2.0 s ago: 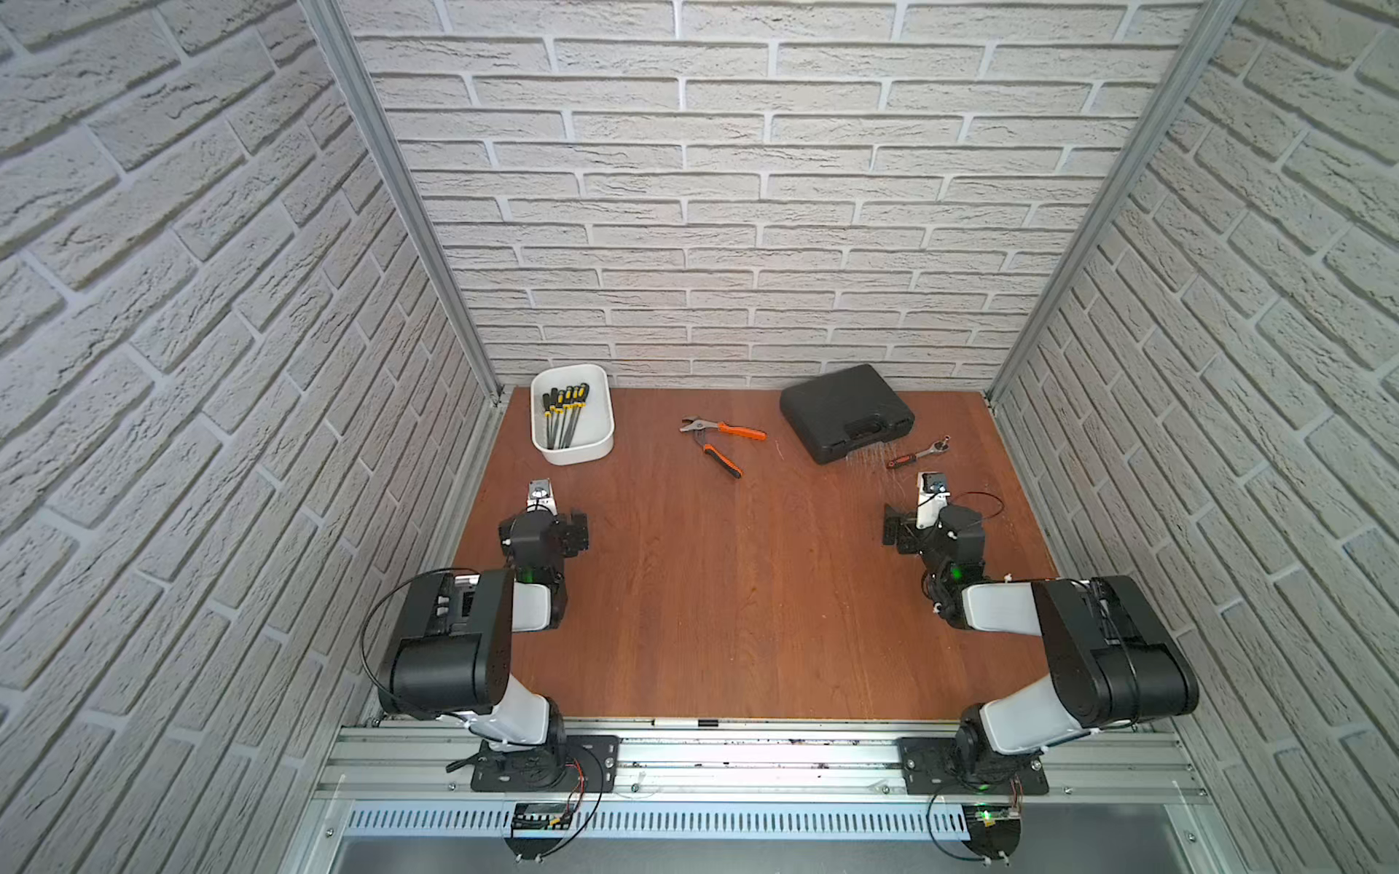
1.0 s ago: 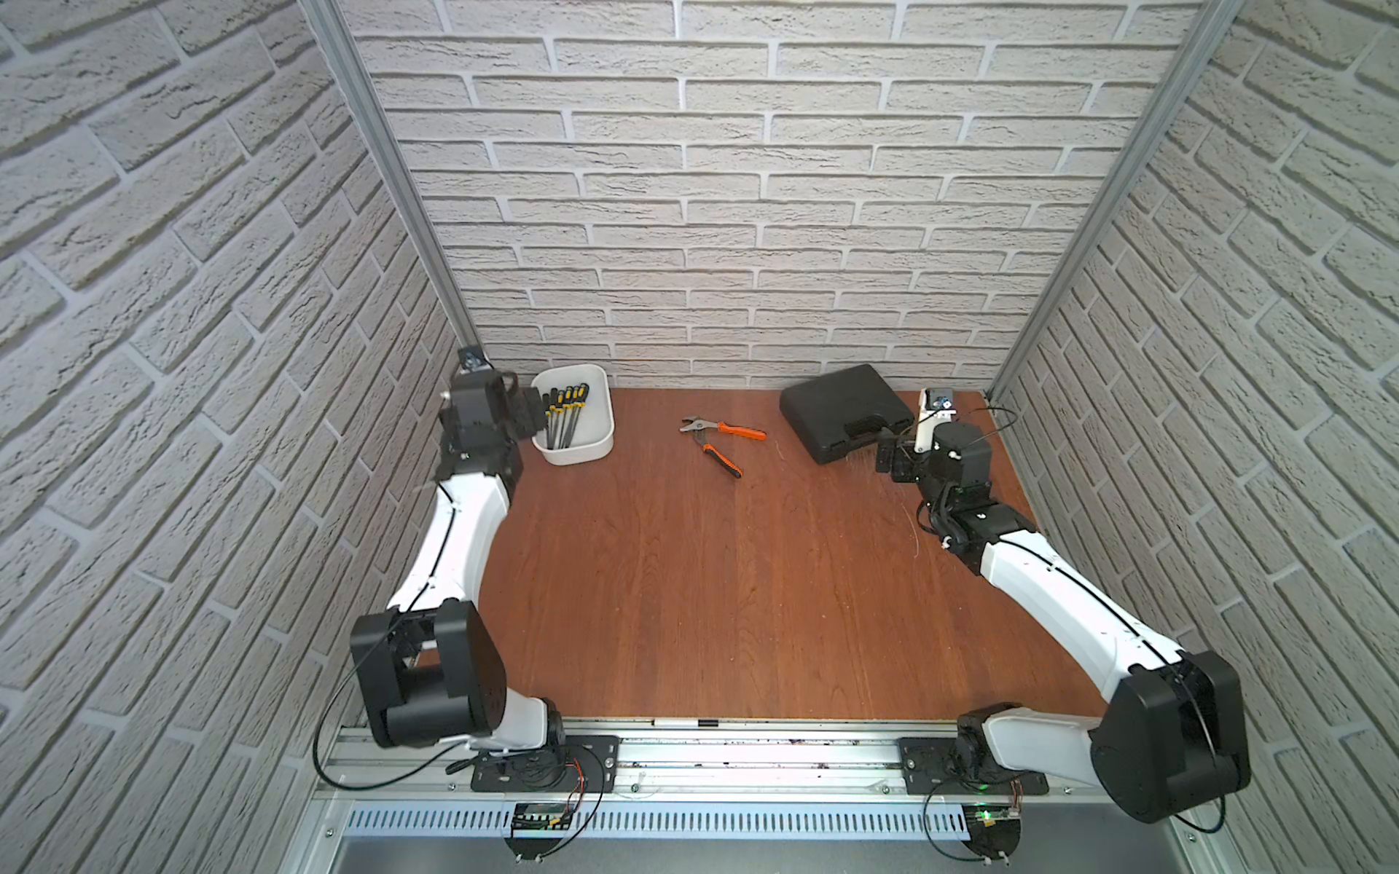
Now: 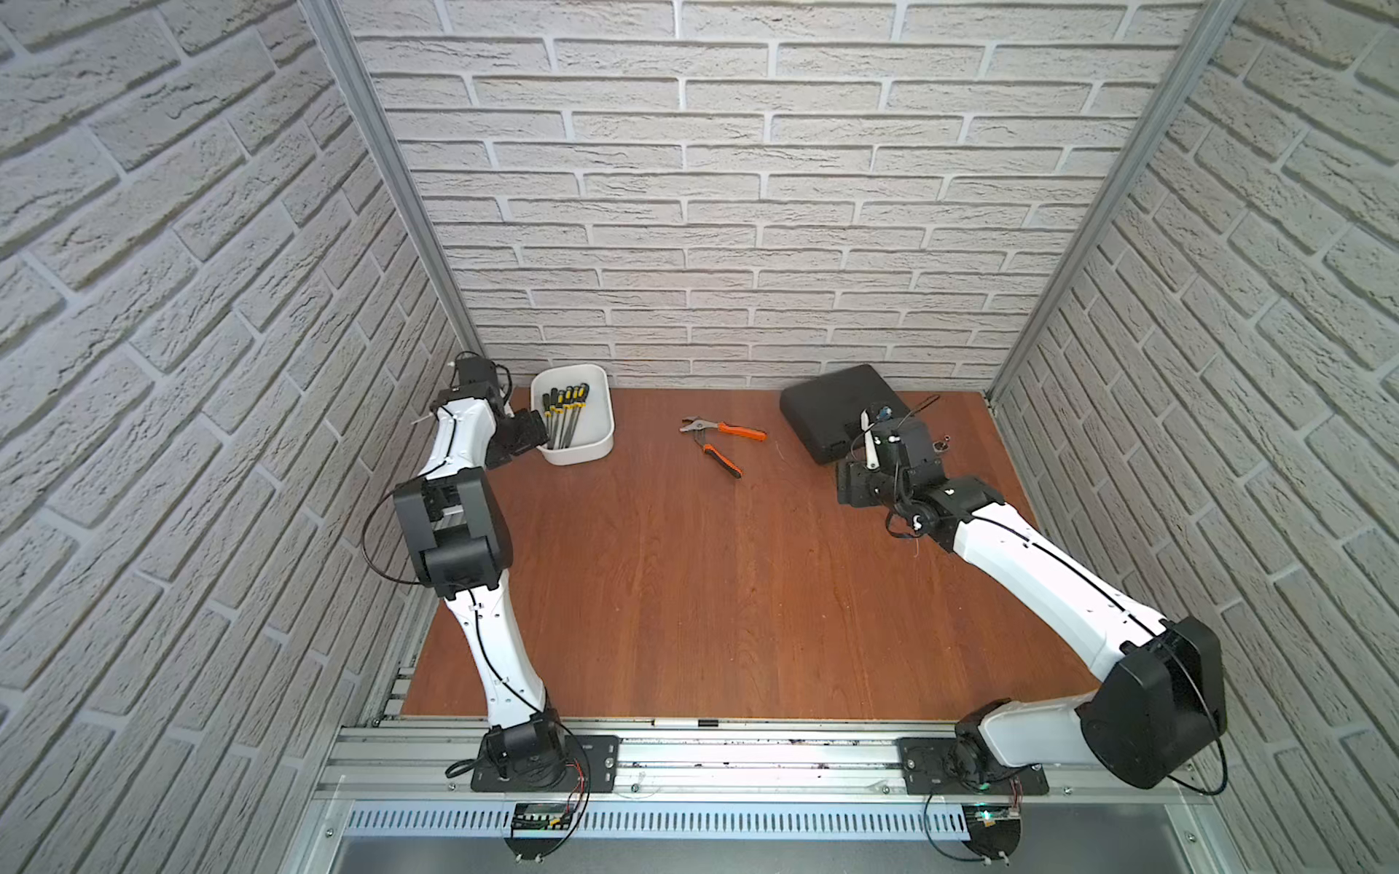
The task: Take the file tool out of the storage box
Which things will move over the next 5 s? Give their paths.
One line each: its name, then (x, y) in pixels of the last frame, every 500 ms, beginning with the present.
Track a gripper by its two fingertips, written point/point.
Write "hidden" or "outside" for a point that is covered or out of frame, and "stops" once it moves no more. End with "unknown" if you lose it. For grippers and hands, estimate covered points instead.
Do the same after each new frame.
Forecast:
white storage box: (573, 413) (573, 413) (573, 413) (578, 434) (596, 472) (646, 527) (674, 541) (679, 540) (682, 540) stops
file with yellow-black handle: (577, 413) (577, 413) (577, 413) (584, 433) (602, 472) (650, 523) (684, 535) stops
file with yellow-black handle: (573, 413) (573, 413) (573, 413) (580, 432) (598, 469) (646, 523) (680, 535) stops
file with yellow-black handle: (568, 415) (568, 415) (568, 415) (575, 434) (593, 472) (641, 523) (675, 535) (682, 535) stops
file with yellow-black handle: (564, 415) (564, 415) (564, 415) (571, 434) (589, 472) (637, 521) (671, 535) (677, 535) stops
file with yellow-black handle: (557, 417) (557, 417) (557, 417) (565, 437) (582, 474) (630, 523) (665, 537) (671, 538) stops
file with yellow-black handle: (555, 413) (555, 413) (555, 413) (562, 432) (578, 469) (624, 519) (658, 530) (662, 533) stops
file with yellow-black handle: (549, 420) (549, 420) (549, 420) (555, 438) (572, 474) (617, 523) (649, 537) (653, 538) stops
robot's left gripper: (511, 455)/(546, 442) (513, 431)/(544, 419) (528, 449)/(548, 441) (536, 456)/(539, 455) (553, 501)/(556, 500) (596, 561)/(600, 561) (625, 574)/(638, 573) (630, 519)/(646, 519) (625, 517)/(635, 517) (633, 515)/(642, 514) (634, 524)/(644, 524)
robot's right gripper: (836, 470)/(881, 467) (832, 473)/(875, 470) (830, 478)/(871, 474) (823, 483)/(860, 479) (804, 488)/(840, 483) (788, 485)/(823, 478) (761, 488)/(796, 480) (751, 493)/(787, 486) (695, 501)/(727, 491) (686, 511)/(715, 503) (690, 516)/(715, 509)

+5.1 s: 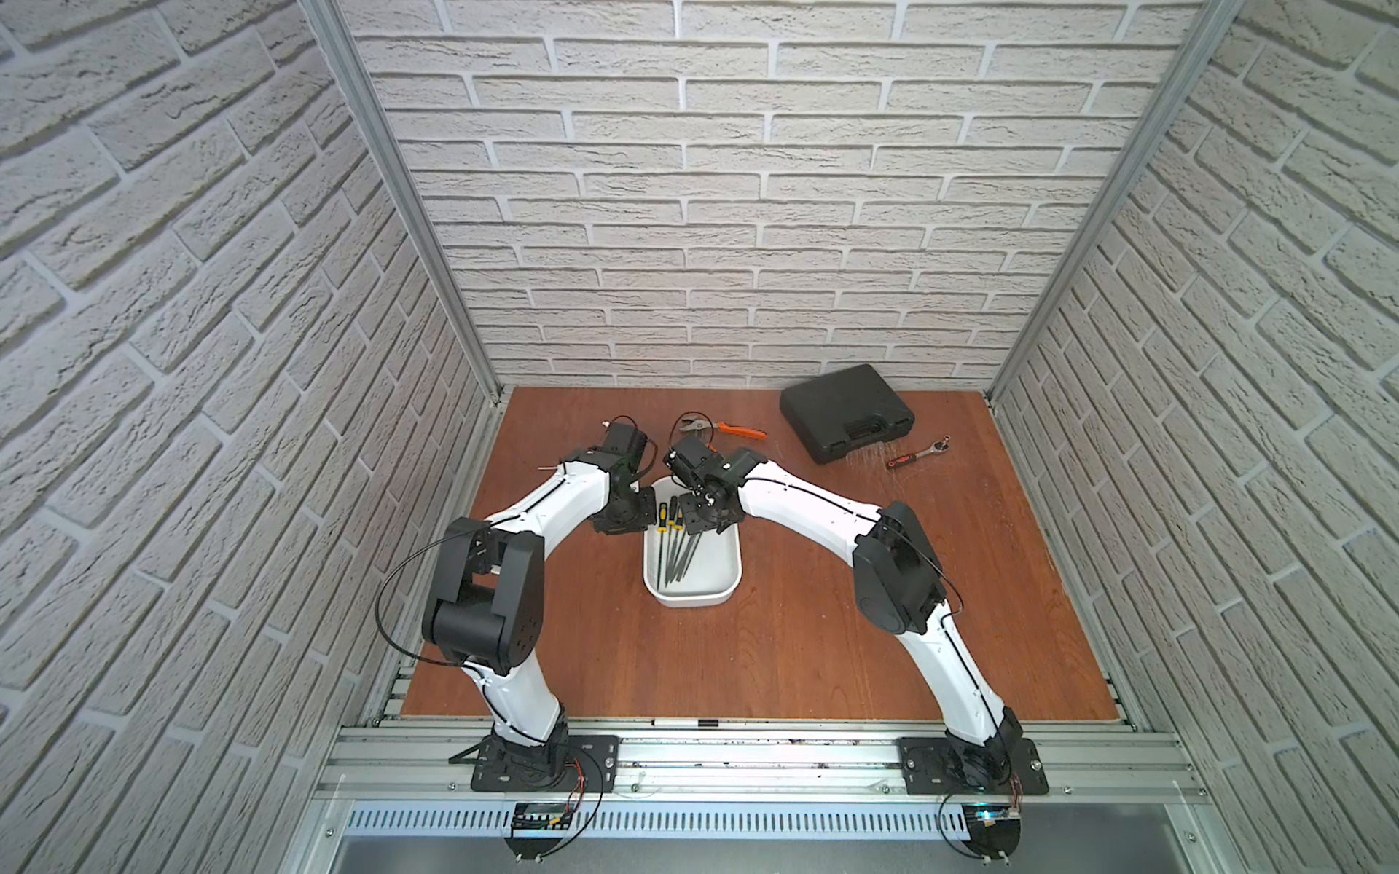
file with yellow-black handle: (695, 535) (697, 535) (697, 535) (702, 535) (710, 533) (723, 530) (753, 522) (774, 528) (782, 548) stops
robot's right gripper: (692, 518)/(718, 512) (690, 520)/(716, 514) (685, 520)/(709, 514) (685, 515)/(703, 511) (692, 511)/(698, 510) (686, 503)/(693, 502) (717, 466)/(724, 465) (778, 508)/(785, 507) (773, 522)/(780, 522) (771, 533)/(779, 532) (760, 516)/(785, 515)

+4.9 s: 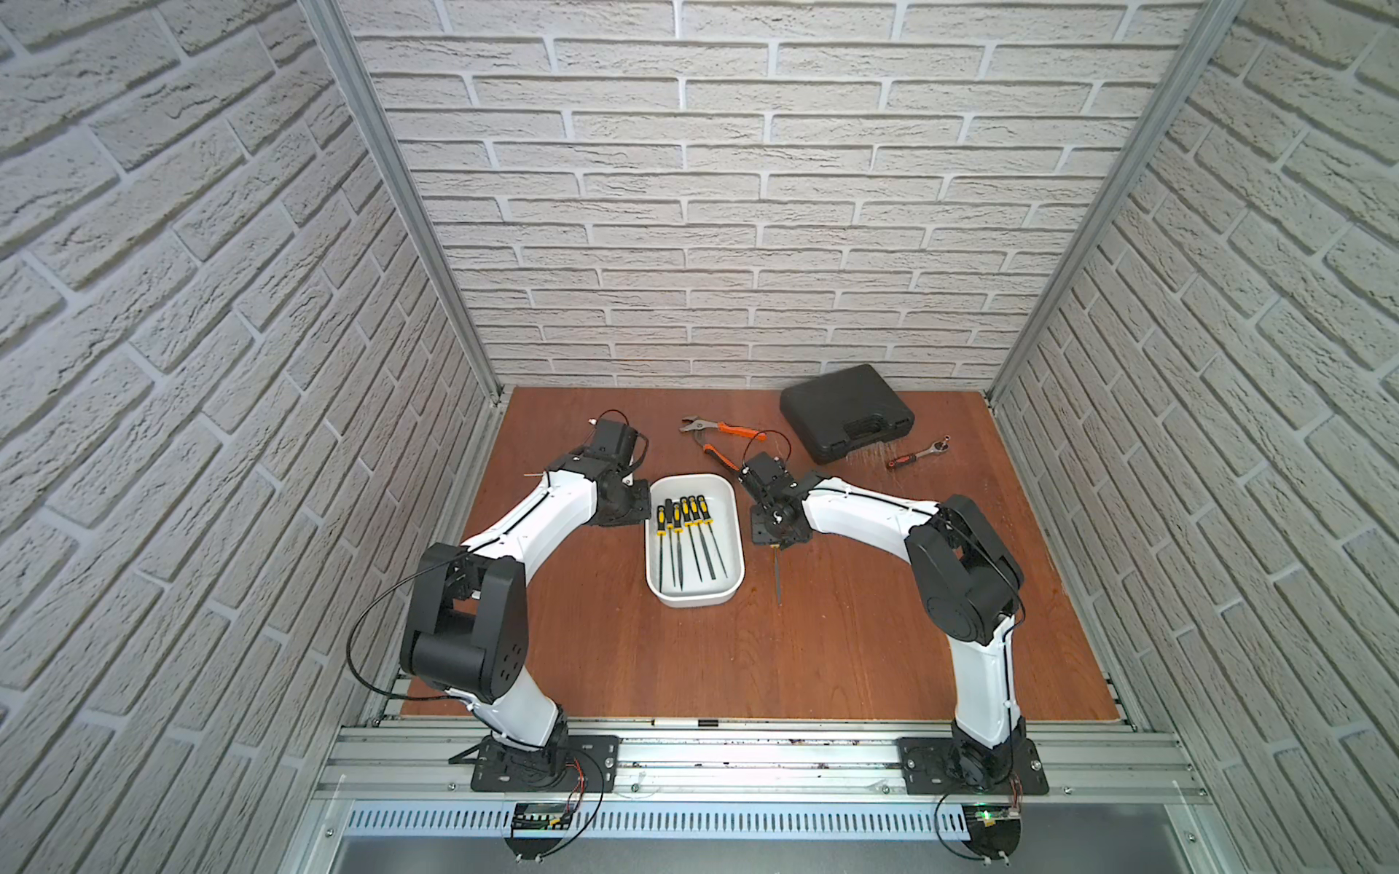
file with yellow-black handle: (710, 531) (710, 531) (710, 531) (710, 531) (710, 531) (710, 531) (719, 535) (722, 535) (744, 512) (799, 540) (806, 553)
robot's right gripper: (763, 527)/(789, 526) (701, 463)/(717, 459) (696, 506)/(710, 501) (699, 508)/(710, 503) (699, 508)/(711, 503) (699, 508)/(710, 502) (707, 513)/(717, 507) (704, 513)/(710, 510) (714, 476)/(721, 474) (804, 513)/(811, 513) (799, 525)/(806, 525)

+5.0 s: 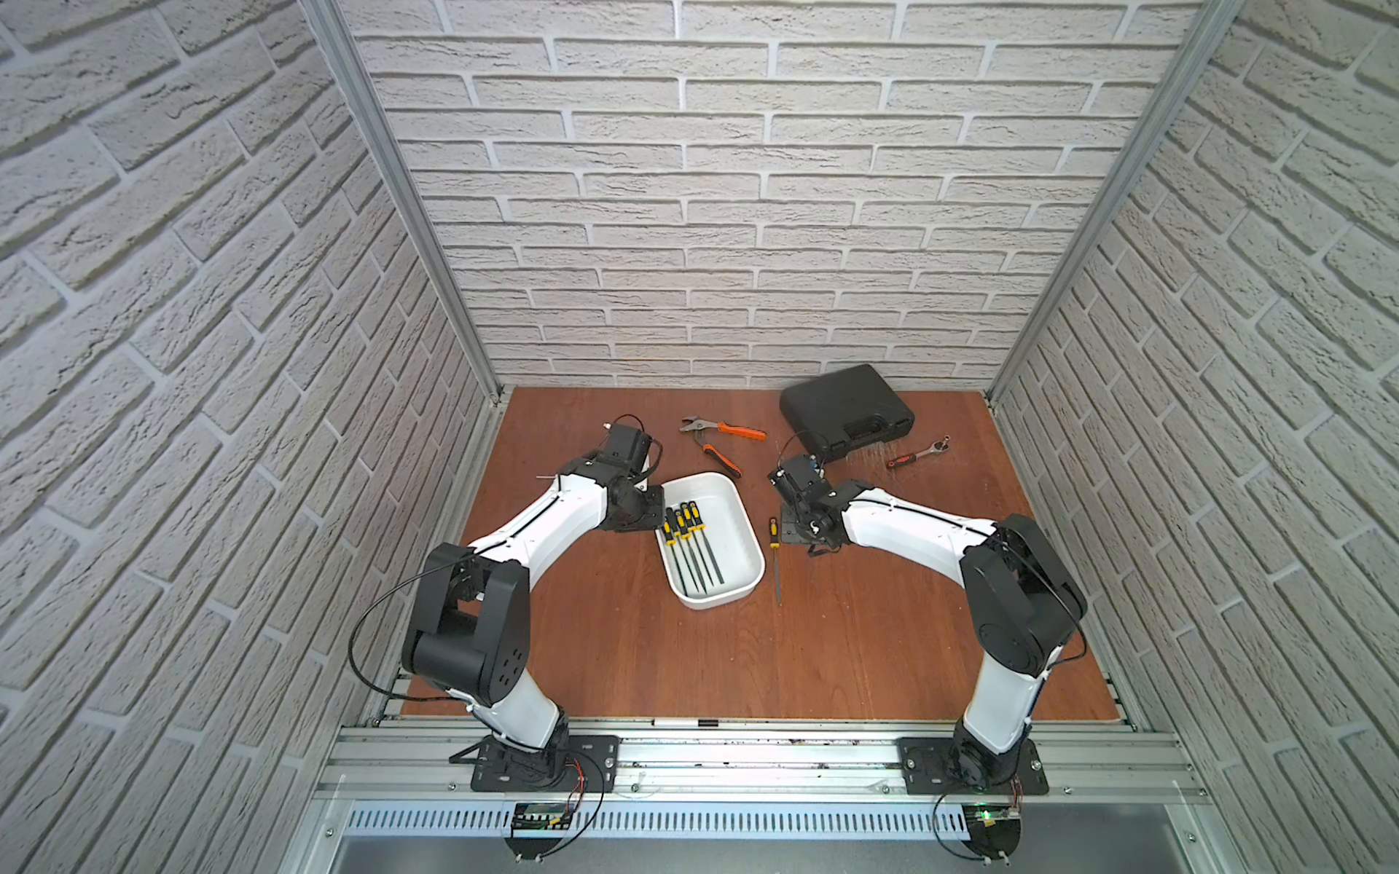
file with yellow-black handle: (704, 540) (704, 540) (704, 540) (704, 540) (703, 541) (700, 550) (699, 553) (701, 553) (710, 551) (721, 535) (791, 536)
robot's right gripper: (800, 524)/(807, 524) (792, 535)/(798, 535) (783, 530)/(800, 531) (771, 485)/(789, 485) (722, 488)/(740, 486) (698, 512)/(714, 509) (691, 523)/(706, 519) (697, 529)/(712, 525) (699, 527)/(706, 525) (697, 493)/(704, 491) (789, 505)/(797, 505)

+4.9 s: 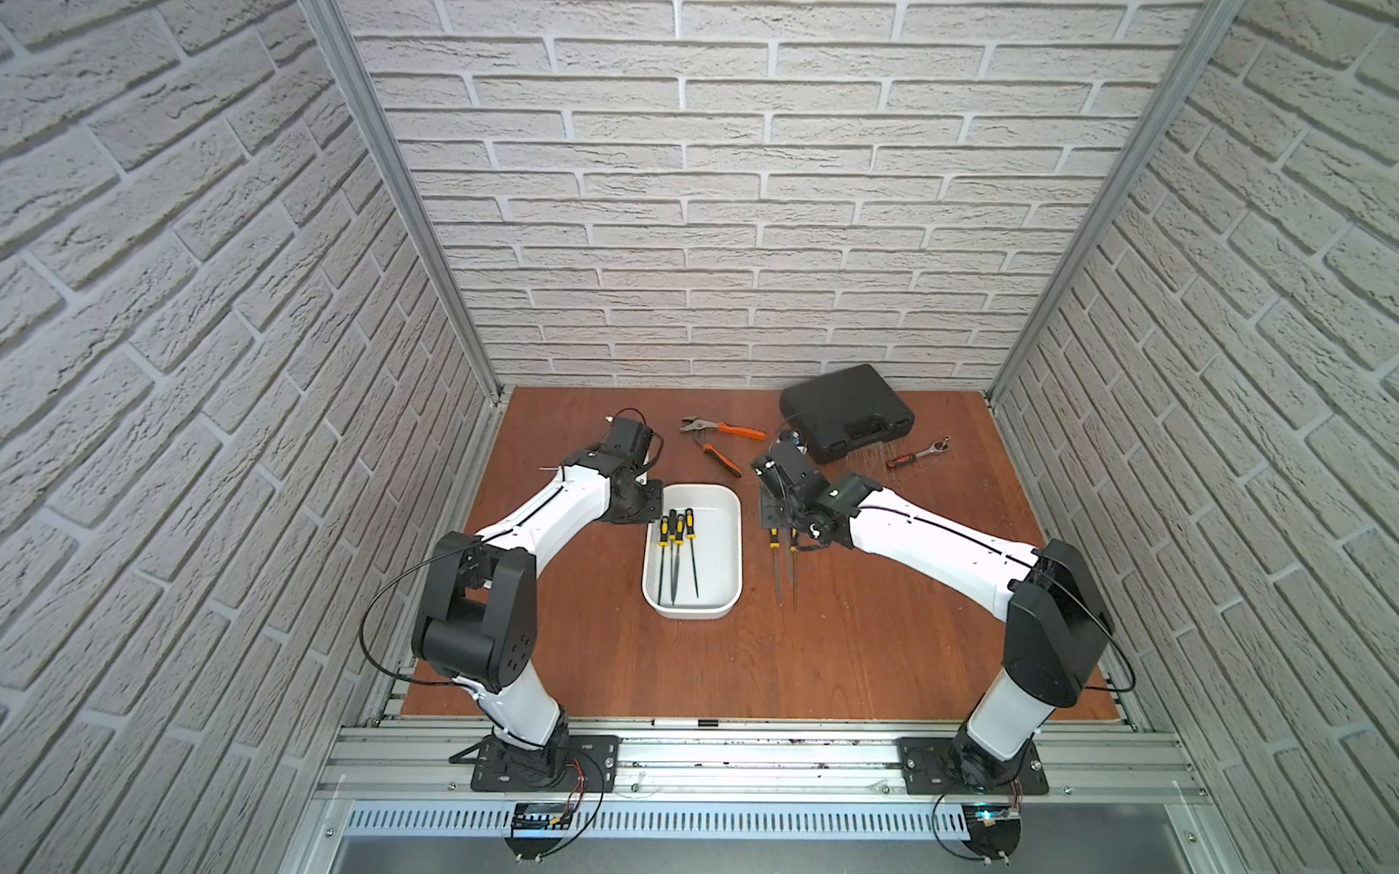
file with yellow-black handle: (787, 533) (818, 555) stops
robot's right gripper: (777, 497)/(784, 496) (813, 524)/(820, 524) (800, 530)/(816, 531) (778, 505)/(796, 503) (682, 500)/(699, 495) (678, 525)/(694, 520) (681, 531)/(696, 526) (687, 528)/(702, 524) (695, 527)/(710, 522) (701, 517)/(716, 512) (703, 510)/(718, 505)

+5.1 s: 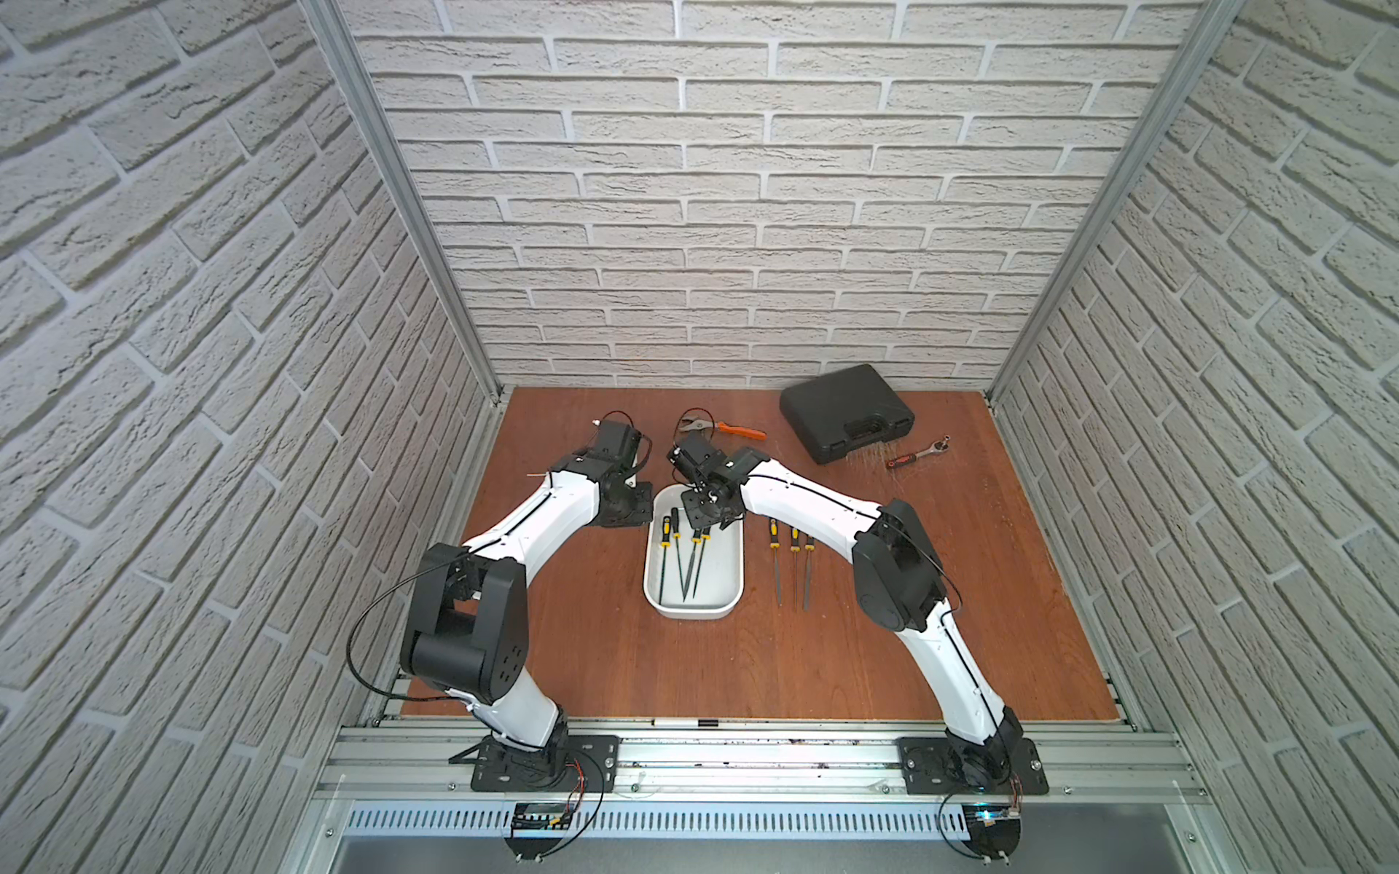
file with yellow-black handle: (699, 553) (701, 553) (710, 555) (728, 546) (815, 528) (843, 551) (834, 557) stops
robot's right gripper: (701, 511)/(716, 506) (706, 520)/(721, 515) (704, 526)/(716, 522) (698, 510)/(706, 508) (786, 475)/(794, 475) (837, 530)/(845, 531) (823, 525)/(831, 526) (818, 528)/(834, 529) (765, 472)/(783, 471) (681, 514)/(700, 508) (683, 516)/(703, 511)

